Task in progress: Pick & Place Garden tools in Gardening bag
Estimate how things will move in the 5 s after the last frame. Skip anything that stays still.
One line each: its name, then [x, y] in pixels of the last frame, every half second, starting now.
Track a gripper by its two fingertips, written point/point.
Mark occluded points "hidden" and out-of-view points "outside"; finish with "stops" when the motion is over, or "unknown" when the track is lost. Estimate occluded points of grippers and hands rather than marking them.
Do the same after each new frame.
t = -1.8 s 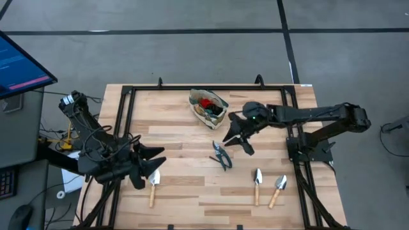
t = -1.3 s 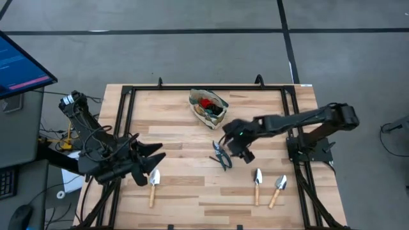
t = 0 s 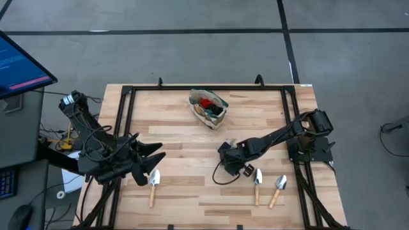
teal pruning shears: [229, 153] hidden hidden hidden [227, 116] [223, 116] [219, 116] [220, 112] [220, 107] [220, 103] [218, 107]
right gripper: [224, 157]/[230, 160] [222, 157]/[225, 159] [212, 149]/[213, 153] [220, 129]/[220, 133] [224, 117]/[223, 120] [221, 116]/[220, 119] [219, 115]/[217, 118] [218, 110]/[217, 114] [218, 106]/[216, 109] stops

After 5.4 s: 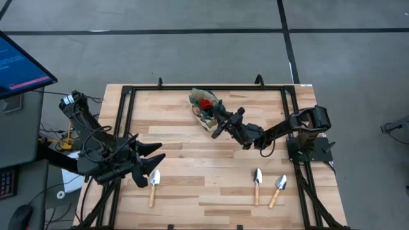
narrow trowel with wooden handle: [258, 186] [258, 186] [258, 186] [258, 186] [258, 186] [258, 186] [258, 186] [258, 186] [258, 186] [253, 181] [246, 157]
right gripper: [215, 109]/[213, 112] [213, 112]/[211, 116] [217, 109]/[210, 117] [224, 105]/[215, 116] [229, 109]/[223, 117] [242, 133]/[239, 140] [257, 165]/[257, 174] [259, 181]/[268, 188] [254, 188]/[263, 192] [251, 184]/[256, 187] [245, 162]/[248, 165]

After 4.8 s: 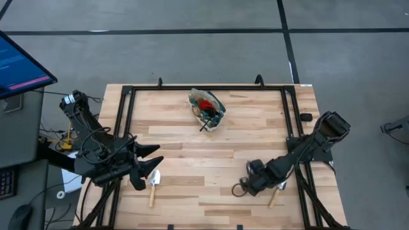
narrow trowel with wooden handle: [250, 178] [240, 127] [231, 102] [222, 95] [213, 88] [209, 86] [209, 79] [208, 82] [208, 81] [205, 88] [204, 90]
left gripper: [160, 146]/[164, 157] [162, 136]/[166, 144] [162, 124]/[168, 130] [163, 110]/[169, 113] [163, 97]/[171, 97] [162, 94]/[170, 93] [162, 91]/[170, 91] stops
right gripper: [249, 182]/[252, 184] [240, 133]/[241, 136] [230, 108]/[230, 111] [220, 99]/[220, 102] [211, 90]/[211, 93] [206, 88]/[207, 90] [206, 82]/[207, 84] [205, 86]/[206, 89] [206, 85]/[206, 87] [204, 91]/[204, 93] [203, 91]/[203, 94]

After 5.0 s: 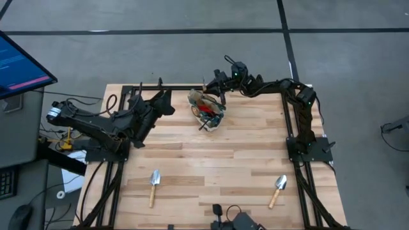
teal pruning shears: [217, 118] [218, 118] [217, 118] [217, 118] [217, 119] [216, 128] [216, 131] [217, 131] [217, 132] stops
narrow trowel with wooden handle: [204, 90] [204, 88] [207, 95] [206, 95] [205, 99] [199, 112] [197, 117] [196, 120] stops
green floral gardening bag: [207, 110] [207, 110] [206, 111] [206, 111] [205, 112] [201, 125] [200, 129] [199, 132] [200, 133] stops
left gripper: [164, 90]/[171, 89] [163, 89]/[171, 88] [163, 89]/[171, 88] [163, 89]/[171, 88] [163, 89]/[171, 88] [165, 90]/[173, 89] [169, 91]/[177, 92] [173, 94]/[181, 95] [176, 96]/[183, 100] [181, 99]/[185, 106] [186, 102]/[189, 111]
right gripper: [203, 91]/[203, 94] [202, 89]/[203, 92] [205, 96]/[206, 98] [205, 97]/[206, 99] [204, 101]/[205, 103] [198, 112]/[199, 113] [195, 117]/[197, 118] [194, 120]/[196, 122] stops

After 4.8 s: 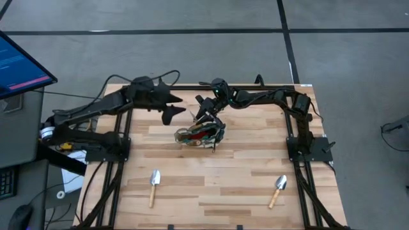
left gripper: [183, 100]/[187, 109] [191, 105]/[192, 114] [196, 112]/[195, 117] [197, 115]/[196, 117] [197, 117]/[197, 119] [198, 121]/[197, 123] [198, 122]/[197, 124] [196, 120]/[195, 122] [195, 118]/[194, 120] [194, 116]/[195, 121] [193, 114]/[195, 122]
right gripper: [195, 123]/[197, 124] [195, 124]/[197, 126] [196, 126]/[198, 128] [196, 123]/[198, 126] [200, 114]/[202, 119] [207, 104]/[210, 109] [212, 99]/[215, 104] [215, 102]/[218, 107] [218, 105]/[220, 110] [220, 107]/[222, 112] [222, 109]/[224, 114]

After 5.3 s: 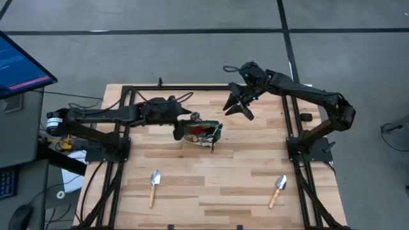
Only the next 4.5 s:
narrow trowel with wooden handle: [196, 121] [200, 120] [202, 119] [203, 117] stops
wide trowel with wooden handle: [277, 191] [277, 191] [277, 191] [277, 191] [277, 191] [277, 191] [277, 191] [277, 191] [274, 191] [268, 192]
left gripper: [193, 112]/[195, 122] [183, 136]/[182, 141] [179, 137]/[177, 141] [180, 125]/[180, 130] [181, 118]/[182, 122] [180, 115]/[181, 118] stops
right gripper: [223, 110]/[225, 115] [228, 116]/[229, 121] [241, 120]/[243, 127] [262, 134]/[263, 142] [272, 151]/[274, 159] [274, 163]/[278, 170] [275, 171]/[280, 177] [274, 180]/[282, 185] [269, 189]/[278, 193] [265, 192]/[271, 194]

